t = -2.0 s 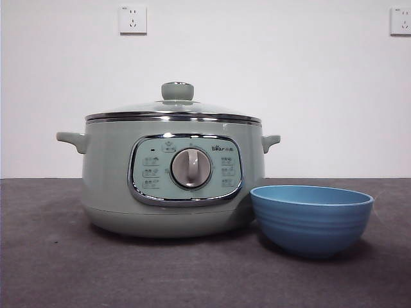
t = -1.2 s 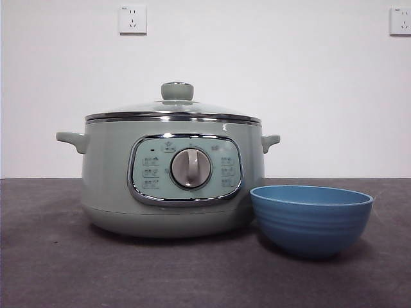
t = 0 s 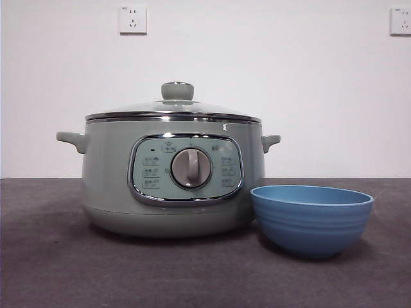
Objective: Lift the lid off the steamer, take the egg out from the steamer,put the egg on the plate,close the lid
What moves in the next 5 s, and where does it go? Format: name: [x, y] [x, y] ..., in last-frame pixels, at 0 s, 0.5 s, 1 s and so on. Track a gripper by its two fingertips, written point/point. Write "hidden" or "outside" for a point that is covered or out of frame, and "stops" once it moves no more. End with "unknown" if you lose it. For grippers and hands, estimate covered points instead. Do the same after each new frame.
glass steamer lid with green knob: [173, 108] [173, 108] [173, 108] [173, 108] [173, 108] [173, 108] [173, 108] [168, 89] [128, 2] hidden hidden
left gripper: outside outside outside [128, 28]/[167, 18] [156, 77]/[194, 60] [163, 101]/[201, 96] [170, 100]/[194, 97] [166, 85]/[191, 81] outside outside outside
right gripper: outside outside outside outside outside [363, 0]/[398, 4] [363, 0]/[398, 4] [361, 0]/[397, 5] [308, 0]/[349, 19] [200, 30]/[252, 69] [143, 139]/[206, 151]

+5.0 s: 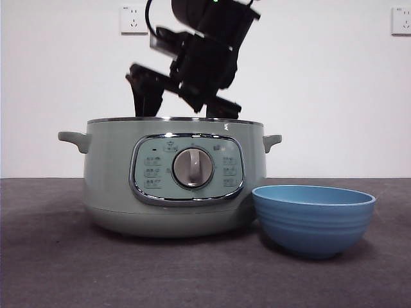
glass steamer lid with green knob: hidden hidden hidden hidden hidden hidden hidden hidden [146, 52] [168, 99] [173, 106]
brown egg: hidden hidden [231, 28] [304, 85] [310, 186] [312, 214] hidden [326, 221] hidden [315, 221] hidden
left gripper: outside outside outside outside outside outside outside outside outside [162, 87]/[190, 84] [165, 97]/[194, 94]
right gripper: [143, 137]/[207, 150] [155, 167]/[190, 172] [210, 33]/[241, 45] [279, 95]/[311, 101] [284, 197]/[316, 197] [287, 226]/[323, 225] [279, 215]/[328, 214] [294, 117]/[347, 122] [334, 0]/[381, 17] outside outside

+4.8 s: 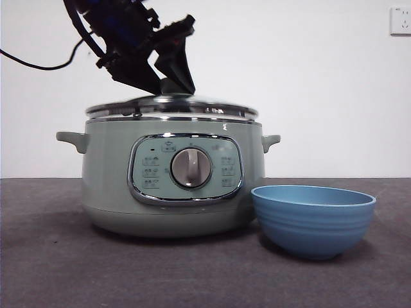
left gripper: [164, 96]/[193, 93] [167, 99]/[196, 96] [165, 100]/[195, 98] [161, 101]/[196, 98] [134, 49]/[181, 28] outside outside outside outside outside outside

